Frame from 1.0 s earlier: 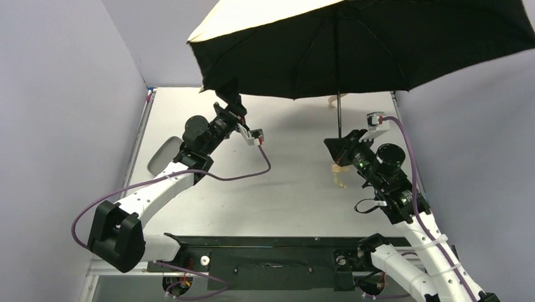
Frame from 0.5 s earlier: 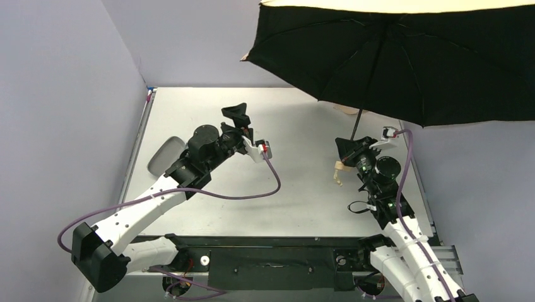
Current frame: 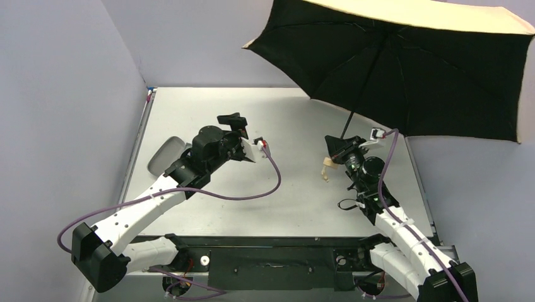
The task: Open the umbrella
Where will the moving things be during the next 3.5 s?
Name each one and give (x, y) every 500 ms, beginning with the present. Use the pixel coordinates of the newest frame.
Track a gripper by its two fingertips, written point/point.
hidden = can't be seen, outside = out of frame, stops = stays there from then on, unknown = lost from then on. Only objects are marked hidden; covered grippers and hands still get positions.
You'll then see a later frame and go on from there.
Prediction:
beige umbrella with black lining: (391, 67) (364, 70) (347, 102) (336, 131) stops
robot's left gripper: (239, 114)/(246, 137) (235, 113)/(243, 137) (224, 141)/(228, 164) (214, 156)/(217, 182) (201, 159)/(211, 184) (177, 164)/(196, 184) (153, 172)/(179, 185) (143, 179)/(171, 186)
robot's right gripper: (326, 136)/(328, 137) (314, 140)/(317, 140) (310, 158)/(327, 158) (307, 175)/(325, 176) (314, 169)/(336, 166) (331, 177)/(357, 165) (355, 188)/(382, 173) (373, 189)/(405, 181)

